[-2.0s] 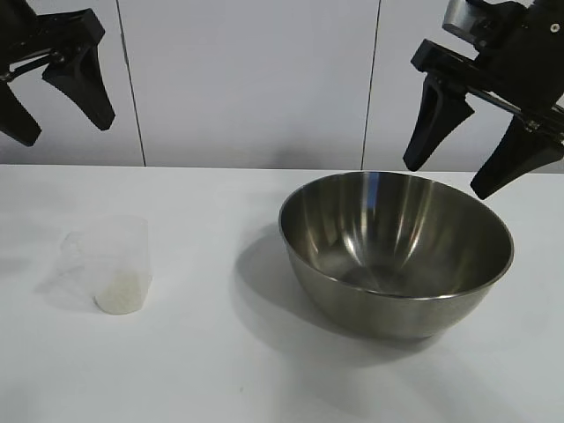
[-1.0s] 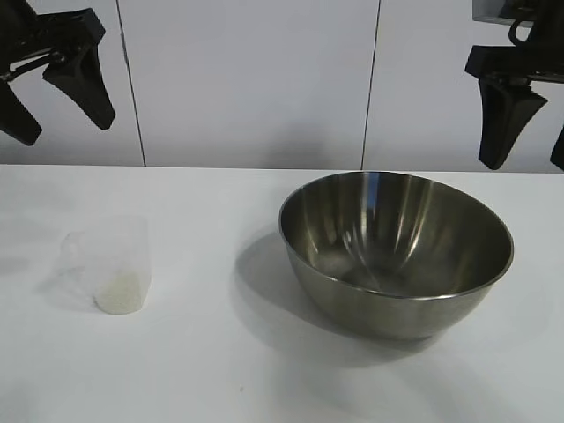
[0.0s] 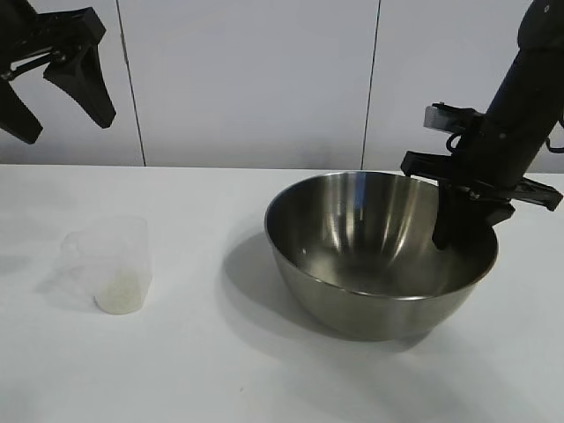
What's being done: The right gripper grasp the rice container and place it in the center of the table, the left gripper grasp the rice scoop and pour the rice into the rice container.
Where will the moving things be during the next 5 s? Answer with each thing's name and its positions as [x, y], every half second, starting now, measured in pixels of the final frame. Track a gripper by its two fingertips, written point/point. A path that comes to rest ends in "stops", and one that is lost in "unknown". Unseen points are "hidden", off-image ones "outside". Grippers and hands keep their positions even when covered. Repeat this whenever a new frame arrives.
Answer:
stainless steel bowl: [381, 254] [336, 223] [258, 253] [254, 264] stops
left gripper: [34, 141]/[108, 125] [34, 141]/[108, 125] [34, 141]/[108, 125] [34, 141]/[108, 125] [34, 141]/[108, 125] [39, 135]/[113, 118] [44, 129]/[116, 111] [33, 131]/[103, 125] outside outside outside
right gripper: [439, 246]/[460, 246] [407, 233]/[422, 236] [345, 254]/[360, 257] [344, 225]/[377, 233] [358, 139]/[427, 161] [362, 118]/[433, 142] stops

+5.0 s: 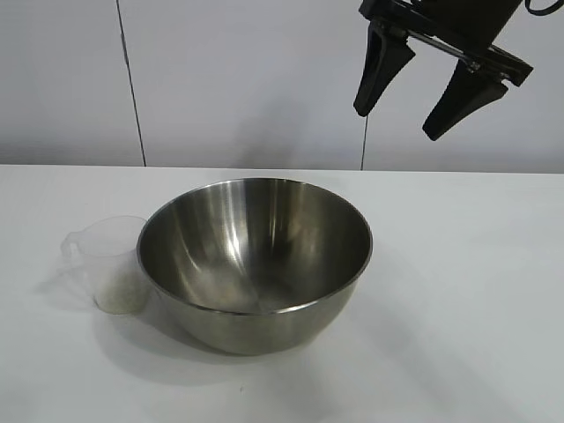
clear plastic rice scoop: [113, 263] [113, 263] [113, 263] [113, 263] [115, 262] [118, 260] [121, 259] [127, 260] [112, 249] [113, 169] [154, 156]
left gripper: outside [67, 282]/[68, 270] [53, 330]/[63, 312] [77, 309]/[87, 293] [85, 293]/[91, 277] [83, 274]/[85, 259] [93, 272]/[92, 259] [103, 261]/[107, 244] [98, 252]/[90, 234] [89, 164]/[87, 146] [142, 132]/[145, 117]
right gripper: [361, 115]/[431, 139] [360, 114]/[430, 138] [360, 114]/[430, 137] [360, 113]/[429, 137] [360, 112]/[428, 136] [360, 112]/[428, 136] [359, 110]/[427, 134] [359, 110]/[427, 134] [358, 108]/[426, 132] stops

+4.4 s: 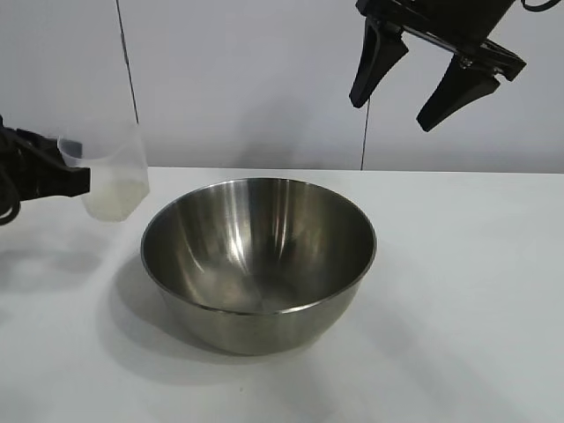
clear plastic rice scoop: [108, 171] [149, 157] [190, 144] [215, 147] [221, 161] [226, 149] [229, 137] [228, 137] [218, 131] [137, 116] [62, 109]
left gripper: [83, 167]/[80, 149] [135, 136]/[138, 120] [188, 104]/[196, 92] [227, 96]/[238, 86] [240, 112]/[249, 101] [252, 104]/[264, 92] [255, 85]/[267, 72] [231, 95]/[239, 84] [196, 105]/[201, 94] [118, 91]/[115, 78] [47, 87]/[37, 72]

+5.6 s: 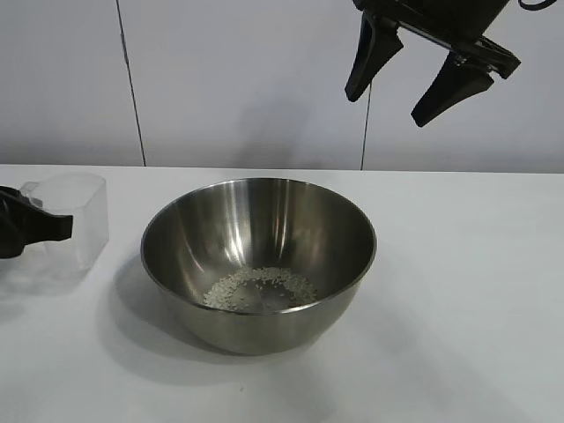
clear plastic rice scoop: [70, 221] [76, 247] [74, 256] [75, 257] [69, 256] stops
left gripper: [58, 223]/[41, 204] [68, 242]/[53, 221] [62, 254]/[47, 234] [57, 275]/[39, 254] outside outside outside [68, 23]/[72, 7] [87, 17]/[93, 4] [105, 26]/[93, 1] [114, 33]/[93, 0]

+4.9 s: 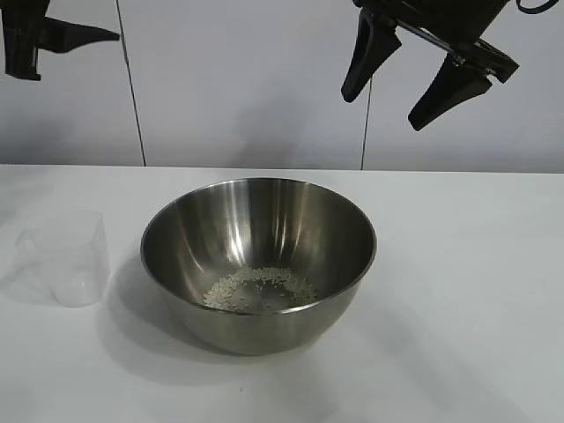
left gripper: [119, 37]/[97, 0] [86, 13]/[72, 0] [141, 24]/[146, 9] [111, 25]/[113, 9] [108, 17]/[102, 0] [100, 15]/[88, 0] outside outside [176, 113]/[215, 70] stops

